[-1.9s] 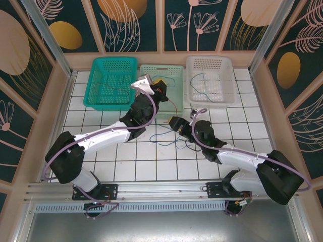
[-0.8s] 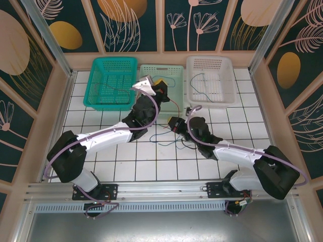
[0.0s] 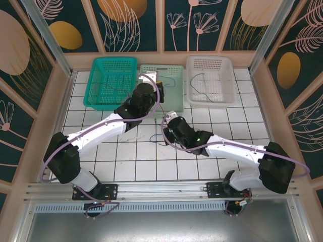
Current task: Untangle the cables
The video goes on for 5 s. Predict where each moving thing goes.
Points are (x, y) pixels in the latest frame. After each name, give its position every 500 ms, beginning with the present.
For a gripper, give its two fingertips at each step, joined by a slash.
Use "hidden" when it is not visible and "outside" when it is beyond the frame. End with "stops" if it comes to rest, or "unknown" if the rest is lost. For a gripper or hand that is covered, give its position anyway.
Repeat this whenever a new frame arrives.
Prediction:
red cable: (159, 107) (144, 104) (125, 92) (119, 90) (121, 89) (120, 88) (120, 87) stops
robot's left gripper: (158, 81)/(158, 82) (144, 71)/(144, 71) (116, 49)/(117, 49) (118, 59)/(118, 59) (122, 69)/(122, 69) (120, 77)/(127, 78) (121, 81)/(128, 80) (115, 67)/(125, 66) (133, 94)/(144, 93) (153, 113)/(162, 116) (170, 128)/(176, 134)
robot's right gripper: (165, 129)/(165, 129) (181, 119)/(196, 118) (187, 121)/(201, 122) (187, 124)/(201, 125) (187, 125)/(201, 126) (188, 125)/(202, 126) (189, 123)/(203, 125) (190, 126)/(204, 128) (187, 131)/(200, 133) (192, 126)/(203, 129) (196, 123)/(206, 127)

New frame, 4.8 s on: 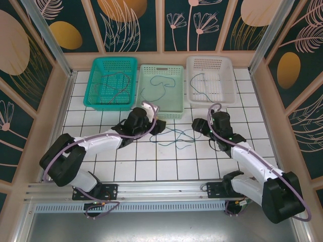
green cable: (175, 135) (175, 135) (176, 135) (177, 136) (177, 137) (177, 137) (178, 137) (179, 137) (182, 136) (180, 132) (184, 134)
blue cable: (164, 135) hidden hidden hidden hidden hidden hidden (171, 144) (170, 142) (169, 144) (168, 148)
blue cable: (187, 138) (187, 138) (187, 137) (188, 137) (188, 137) (188, 137) (187, 137) (186, 136) (183, 135) (179, 134) (177, 136)
robot's left gripper: (158, 118)/(165, 122) (177, 132)/(181, 139) (181, 138)/(184, 144) (183, 140)/(185, 145) (183, 136)/(185, 142) (182, 140)/(184, 146) (184, 140)/(186, 146) (185, 140)/(185, 140) (189, 130)/(189, 131) (186, 125)/(186, 125) (192, 126)/(192, 126)
robot's right gripper: (195, 122)/(205, 126) (200, 121)/(210, 126) (206, 120)/(216, 126) (207, 120)/(217, 126) (206, 122)/(216, 128) (206, 122)/(216, 128) (206, 122)/(216, 128) (207, 121)/(216, 128) (205, 123)/(214, 129) (201, 123)/(208, 126) (193, 123)/(202, 124)

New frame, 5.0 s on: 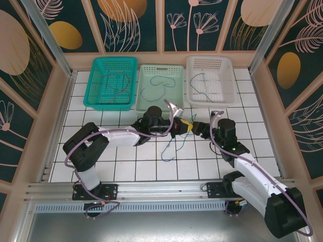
green cable: (184, 134) (184, 134) (186, 130) (186, 128) (186, 128) (187, 129) (190, 127) (191, 121) (189, 117) (178, 118) (174, 120)
blue cable: (177, 136) (172, 141) stops
robot's left gripper: (192, 126)/(192, 126) (193, 127)/(193, 127) (192, 124)/(192, 124) (190, 121)/(190, 121) (190, 121)/(190, 121) (190, 123)/(190, 123) (191, 121)/(192, 122) (172, 114)/(179, 120) (153, 104)/(167, 112) (158, 104)/(170, 117) (163, 106)/(173, 122)
robot's right gripper: (193, 123)/(202, 125) (192, 121)/(201, 122) (192, 123)/(201, 122) (192, 125)/(201, 124) (192, 125)/(200, 124) (189, 124)/(195, 123) (197, 123)/(197, 123) (196, 119)/(196, 119) (189, 114)/(189, 114) (178, 113)/(178, 113) (171, 117)/(171, 117)

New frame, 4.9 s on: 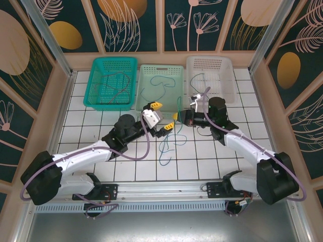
green cable: (175, 120) (172, 121) (172, 122) (172, 122) (183, 108) (199, 89) (215, 70) (213, 66) (210, 75) (215, 77) (213, 77)
robot's left gripper: (162, 106)/(173, 122) (165, 103)/(175, 121) (171, 104)/(176, 114) (174, 102)/(174, 102) (170, 85)/(170, 86) (151, 75)/(170, 87) (146, 92)/(164, 100) (145, 101)/(162, 108) (144, 105)/(161, 111) (144, 106)/(161, 112) (145, 111)/(161, 117)
robot's right gripper: (173, 116)/(173, 116) (169, 120)/(169, 120) (167, 121)/(167, 121) (168, 125)/(168, 125) (163, 131)/(163, 131) (189, 108)/(189, 108) (212, 80)/(212, 80) (216, 70)/(216, 70) (215, 83)/(215, 83) (214, 85)/(219, 87) (216, 79)/(221, 81)

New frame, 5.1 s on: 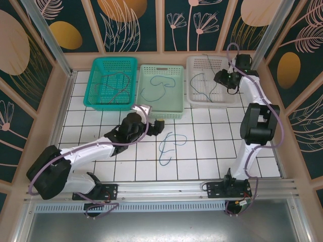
blue cable: (165, 150) (165, 150) (165, 150) (163, 146) (162, 142) (162, 136) (161, 131) (160, 127) (159, 124) (161, 121) (161, 121)
robot's left gripper: (146, 115)/(162, 120) (155, 129)/(165, 133) (163, 133)/(171, 136) (166, 138)/(168, 139) (168, 128)/(169, 128) (166, 125)/(167, 125) (164, 119)/(164, 119) (161, 114)/(161, 114) (157, 113)/(157, 113) (159, 109)/(159, 109) (161, 110)/(161, 110)
robot's right gripper: (216, 79)/(221, 82) (214, 84)/(219, 87) (212, 94)/(218, 97) (212, 96)/(218, 99) (205, 104)/(211, 107) (192, 115)/(196, 116) (179, 128)/(183, 128) (174, 135)/(176, 135) (178, 127)/(183, 127) (172, 130)/(177, 129) (168, 133)/(173, 132)

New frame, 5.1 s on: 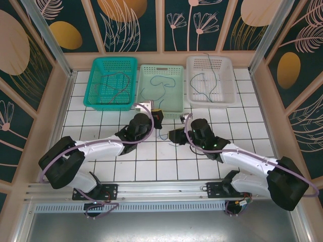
blue cable: (161, 122) (163, 123) (165, 123) (165, 123) (167, 123) (167, 123) (164, 124) (155, 93) (152, 93) stops
blue cable: (172, 139) (173, 139) (173, 138) (178, 137) (182, 137) (175, 143) (170, 160) stops
robot's left gripper: (161, 110)/(161, 110) (161, 111)/(162, 111) (163, 110)/(163, 110) (157, 112)/(158, 112) (161, 111)/(161, 111) (161, 106)/(161, 106) (158, 108)/(158, 108) (149, 74)/(151, 74) (148, 86)/(163, 86) (143, 102)/(159, 105) (146, 121)/(158, 125)
robot's right gripper: (169, 132)/(174, 131) (171, 131)/(176, 129) (170, 132)/(173, 131) (181, 133)/(181, 133) (188, 133)/(188, 133) (192, 124)/(200, 130) (186, 130)/(196, 133) (185, 134)/(194, 136) (182, 136)/(190, 137) (181, 136)/(189, 137) (179, 138)/(185, 138)

